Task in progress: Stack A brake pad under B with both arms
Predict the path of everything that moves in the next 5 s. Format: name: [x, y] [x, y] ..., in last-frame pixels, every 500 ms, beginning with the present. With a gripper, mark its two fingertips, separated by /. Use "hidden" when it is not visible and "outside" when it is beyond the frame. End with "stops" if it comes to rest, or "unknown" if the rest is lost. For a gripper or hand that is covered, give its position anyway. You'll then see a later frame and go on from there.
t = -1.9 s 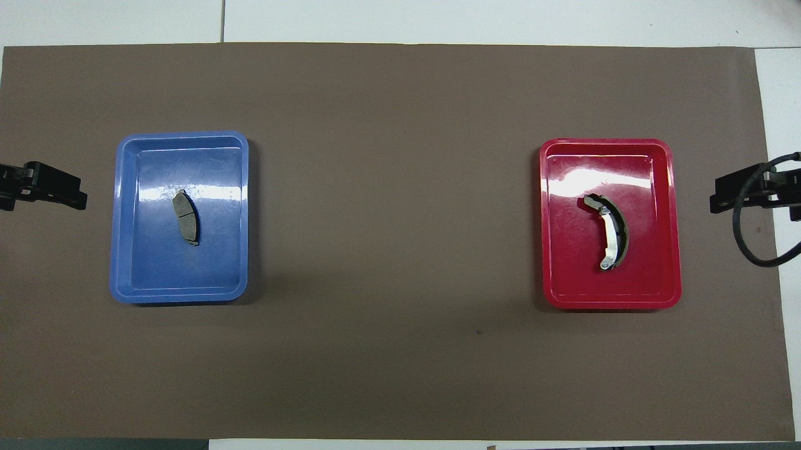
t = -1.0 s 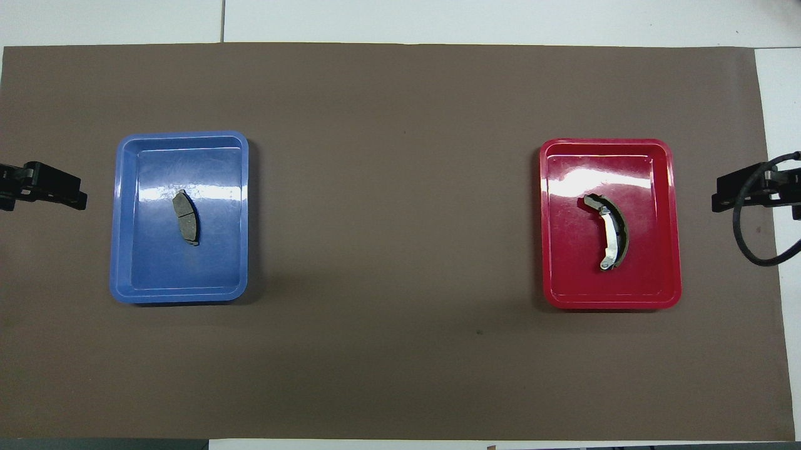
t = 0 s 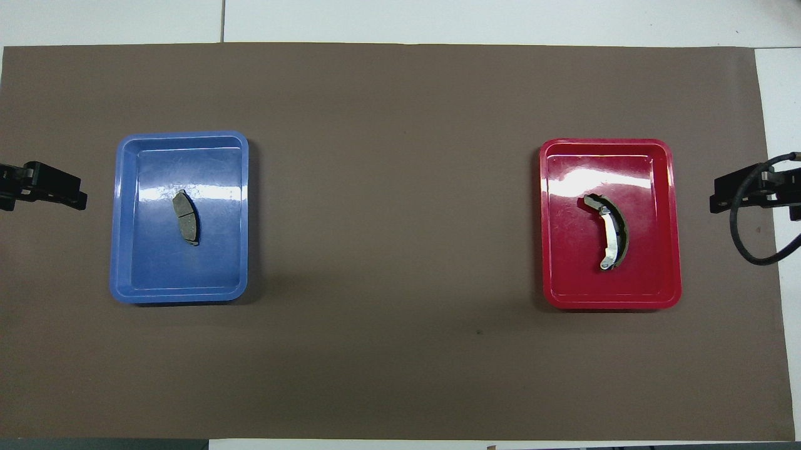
small flat dark brake pad: [186, 217] [186, 217] [186, 217] [186, 217] [186, 217] [187, 217] [200, 215] [264, 213] [351, 229] [382, 229] [382, 229]
curved brake shoe with silver rib: [608, 231] [608, 231] [608, 231] [608, 231] [608, 231] [608, 231] [608, 231] [605, 230] [606, 224] [612, 217] [568, 213]
robot's left gripper: [73, 200]/[5, 202] [73, 200]/[5, 202] [73, 201]/[5, 203] [122, 195]/[65, 198] [178, 202]/[134, 210] [196, 207]/[164, 216] [196, 205]/[178, 210] [271, 202]/[252, 205] [358, 217]/[340, 220] [391, 216]/[368, 219] [335, 192]/[290, 202]
robot's right gripper: [794, 211]/[718, 204] [794, 211]/[718, 204] [778, 198]/[706, 191] [722, 209]/[661, 206] [653, 213]/[605, 216] [635, 220]/[591, 225] [628, 224]/[588, 231] [615, 226]/[596, 230] [616, 220]/[597, 221] [627, 215]/[605, 217] [581, 209]/[558, 212]

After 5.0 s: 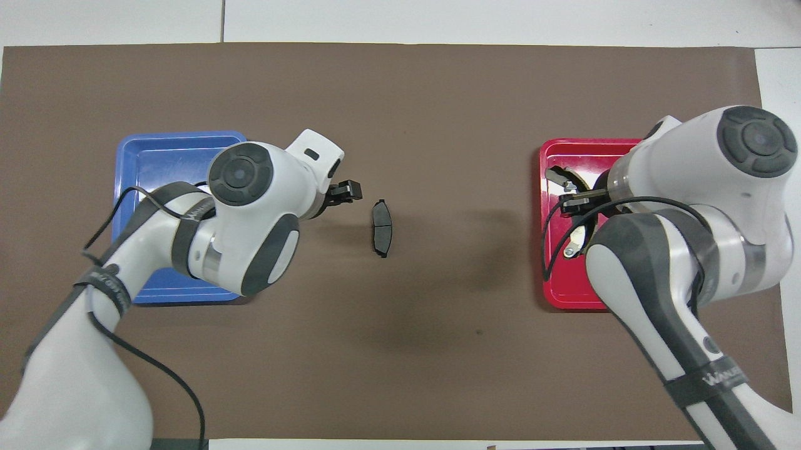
curved brake shoe with silver rib: [576, 211] [479, 232] hidden hidden hidden [387, 231] stops
robot's left gripper: [345, 192]/[300, 203] [227, 187]/[176, 196] [111, 188]/[52, 196] [78, 199]/[14, 205] [74, 203]/[9, 207] [74, 203]/[8, 207] [74, 202]/[8, 206] [72, 193]/[6, 196] stops
robot's right gripper: [589, 207]/[566, 210] [494, 229]/[471, 232] [420, 218]/[399, 218] [408, 223]/[388, 223] [410, 226]/[391, 227] [404, 228]/[384, 229] [402, 229]/[382, 230] [411, 229]/[374, 231] [462, 199]/[413, 196] [608, 160]/[551, 151] [710, 188]/[643, 175]

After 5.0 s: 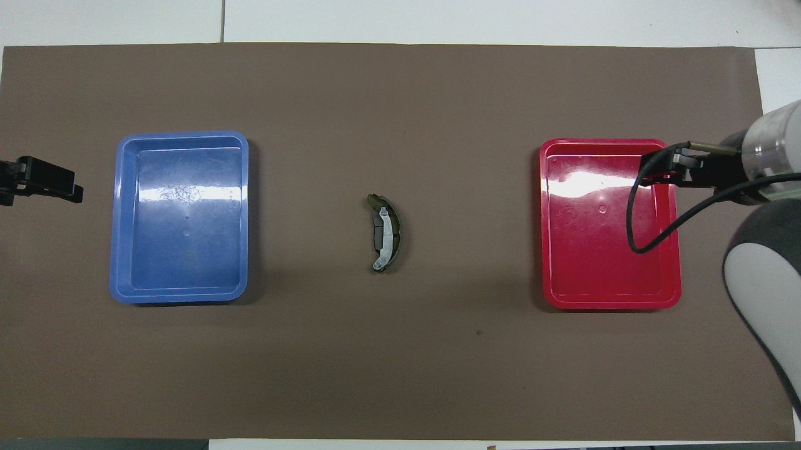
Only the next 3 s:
robot's right gripper: [715, 191]/[647, 177] outside/[729, 190] [799, 194]/[726, 187] [794, 190]/[722, 181] [794, 193]/[721, 185] stops

